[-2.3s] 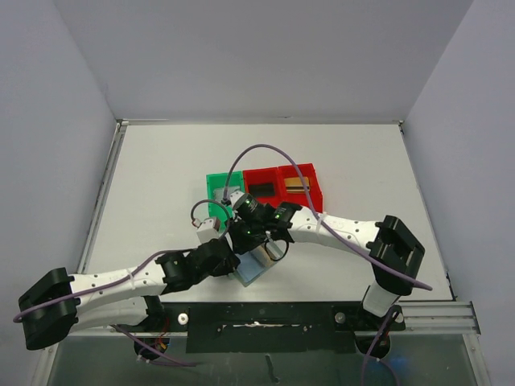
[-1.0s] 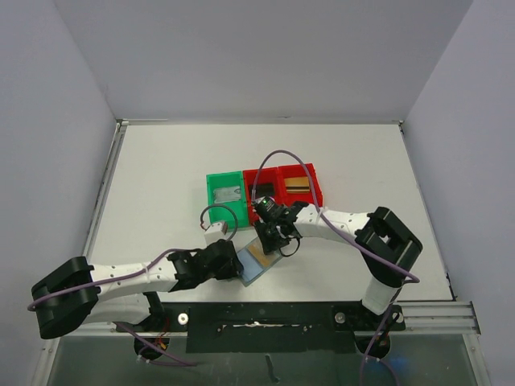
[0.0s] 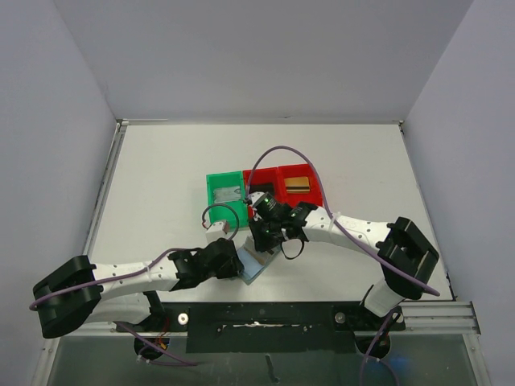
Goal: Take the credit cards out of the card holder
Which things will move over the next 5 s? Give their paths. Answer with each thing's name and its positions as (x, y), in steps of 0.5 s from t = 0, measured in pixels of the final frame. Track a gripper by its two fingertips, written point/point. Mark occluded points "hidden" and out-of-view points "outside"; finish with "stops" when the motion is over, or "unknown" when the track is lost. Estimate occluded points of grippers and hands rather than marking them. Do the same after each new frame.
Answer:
card holder with clear sleeves: (256, 261) (254, 259) (251, 256) (251, 254) (251, 256) (260, 277) stops
gold card with black stripe: (256, 250) (254, 249) (254, 252) (255, 252) (255, 253) (253, 276) (253, 275) (253, 275) (253, 276) (261, 274) (263, 274)
robot's right gripper: (257, 249)/(259, 248) (249, 253)/(252, 251) (246, 259)/(252, 256) (258, 246)/(266, 243) (257, 254)/(260, 253) (254, 279)/(257, 278) (256, 270)/(260, 270) (257, 271)/(260, 271) (257, 272)/(257, 272) (271, 271)/(271, 271) (271, 271)/(271, 271)

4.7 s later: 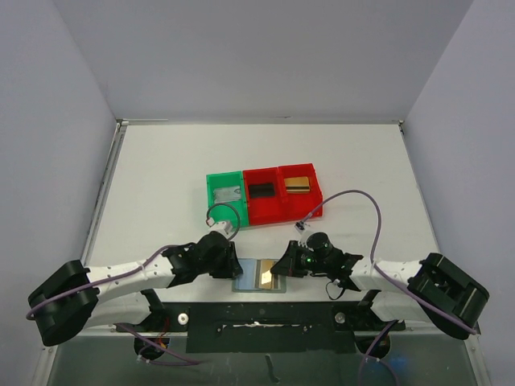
gold card with black stripe: (264, 274) (263, 274) (261, 274) (260, 274) (261, 273) (265, 271) (266, 269) (267, 269) (268, 268) (279, 263) (291, 252)
robot's left gripper: (237, 271)/(242, 271) (245, 260)/(251, 261) (249, 273)/(251, 274) (248, 272)/(250, 273) (245, 271)/(247, 271) (239, 266)/(242, 267) (255, 259)/(259, 259) (254, 270)/(254, 270) (254, 269)/(254, 269) (244, 264)/(246, 264) (264, 260)/(269, 261)
robot's right gripper: (271, 271)/(271, 271) (271, 270)/(271, 270) (268, 268)/(270, 269) (264, 275)/(266, 276) (260, 272)/(260, 272) (267, 272)/(267, 272) (268, 269)/(268, 269) (266, 267)/(269, 268) (265, 266)/(266, 266) (276, 260)/(276, 260) (290, 251)/(290, 251)

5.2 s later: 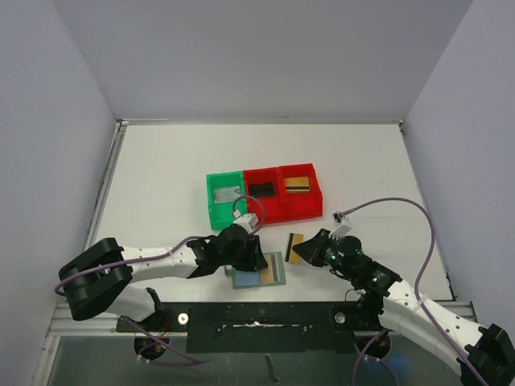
gold card with black stripe: (295, 249) (310, 223) (326, 198) (297, 180) (295, 184) hidden hidden hidden hidden (298, 184) (298, 184)
robot's left gripper: (262, 265)/(267, 265) (250, 265)/(257, 266) (226, 248)/(241, 249) (221, 250)/(237, 251) (219, 253)/(235, 254) (218, 253)/(234, 254) (218, 252)/(233, 253) (218, 252)/(234, 253) (230, 251)/(244, 251) (241, 254)/(252, 252) (246, 261)/(257, 259)
robot's right gripper: (294, 247)/(294, 247) (304, 235)/(304, 235) (326, 200)/(326, 200) (301, 179)/(301, 179) (302, 181)/(302, 181) (299, 177)/(299, 177) (298, 186)/(298, 180) (298, 187)/(300, 174) (300, 165)/(318, 152) (300, 213)/(316, 215) (292, 234)/(299, 234)

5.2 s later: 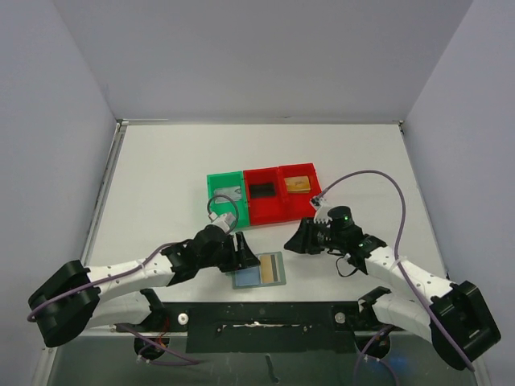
gold card with black stripe: (269, 269) (269, 269) (267, 269) (265, 269) (264, 269) (262, 269) (260, 269) (258, 270) stops
robot's left gripper: (248, 265)/(259, 263) (254, 264)/(264, 262) (259, 266)/(266, 265) (257, 266)/(263, 265) (258, 267)/(260, 266) (260, 265)/(260, 265) (256, 265)/(256, 265) (253, 267)/(253, 267) stops
robot's right gripper: (285, 246)/(290, 246) (275, 260)/(278, 260) (275, 267)/(277, 267) (273, 267)/(274, 267) (273, 267)/(274, 267) (273, 268)/(273, 268) (272, 268)/(272, 268) (263, 261)/(265, 260) (262, 266)/(264, 265) stops

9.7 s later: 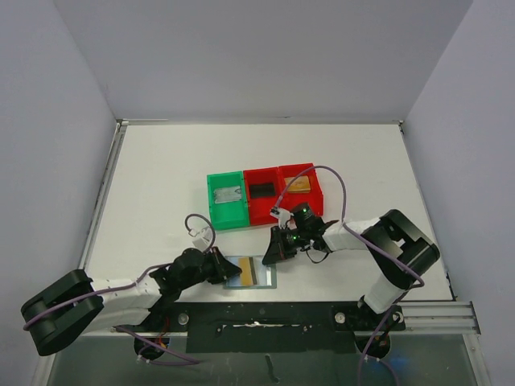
gold card with black stripe: (248, 271) (249, 270) (251, 270) (251, 270) (252, 269) (247, 258) (253, 245) (254, 241) (257, 238) (265, 231) (293, 203)
robot's left gripper: (241, 270)/(241, 270) (242, 269)/(242, 269) (244, 268)/(244, 268) (245, 268)/(245, 268) (249, 270)/(249, 270) (243, 258)/(243, 258) (249, 249)/(249, 249) (250, 245)/(250, 245) (251, 243)/(251, 243) (249, 246)/(254, 247) (229, 240)/(243, 240)
robot's right gripper: (264, 262)/(264, 262) (273, 261)/(275, 261) (260, 259)/(264, 257) (256, 269)/(259, 268) (258, 268)/(260, 267) (258, 242)/(269, 238) (264, 237)/(275, 233) (260, 235)/(262, 233) (260, 237)/(260, 236) (266, 232)/(266, 232) (299, 202)/(299, 202)

